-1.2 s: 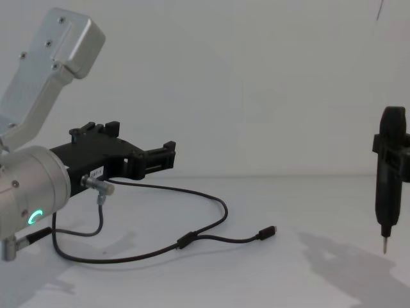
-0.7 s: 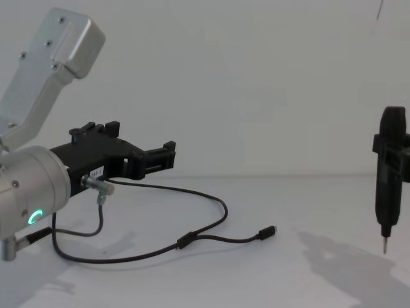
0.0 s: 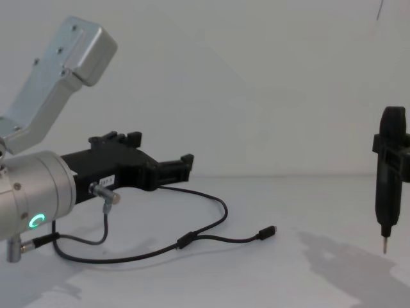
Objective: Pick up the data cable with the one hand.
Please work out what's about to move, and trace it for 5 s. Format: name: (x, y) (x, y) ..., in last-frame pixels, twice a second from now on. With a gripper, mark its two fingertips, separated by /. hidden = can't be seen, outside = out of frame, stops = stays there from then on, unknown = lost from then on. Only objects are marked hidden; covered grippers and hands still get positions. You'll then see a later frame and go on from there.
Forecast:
black data cable: (158, 219) (158, 219) (158, 219) (158, 219) (158, 220) (160, 219) (163, 218) (165, 216) (167, 221) (169, 226) (172, 230)
black voltage tester pen: (389, 176) (389, 176) (389, 176) (389, 176) (389, 176) (389, 176) (389, 176) (389, 176) (377, 164) (365, 153) (353, 141)
left gripper: (135, 139)/(188, 162) (150, 181)/(197, 210) (164, 223)/(205, 257) (169, 238)/(208, 272) (182, 247)/(214, 273) (190, 237)/(214, 256) (198, 228)/(214, 240) (206, 218)/(214, 223) (204, 224)/(212, 229) (202, 229)/(211, 235) (201, 234)/(209, 241)
right gripper: (378, 144)/(395, 142) (378, 144)/(395, 142) (378, 144)/(395, 142) (378, 144)/(395, 142) (378, 144)/(395, 142) (378, 144)/(395, 142) (378, 144)/(395, 142) (378, 144)/(395, 142) (367, 132)/(385, 131) (357, 119)/(374, 119) (346, 107)/(364, 108)

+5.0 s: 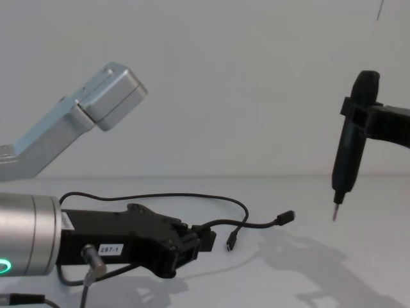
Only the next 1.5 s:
black voltage tester pen: (353, 141) (337, 147) (321, 144) (312, 147)
right gripper: (346, 107)/(364, 108) (331, 114)/(348, 114) (317, 112)/(334, 113) (308, 115)/(325, 117)

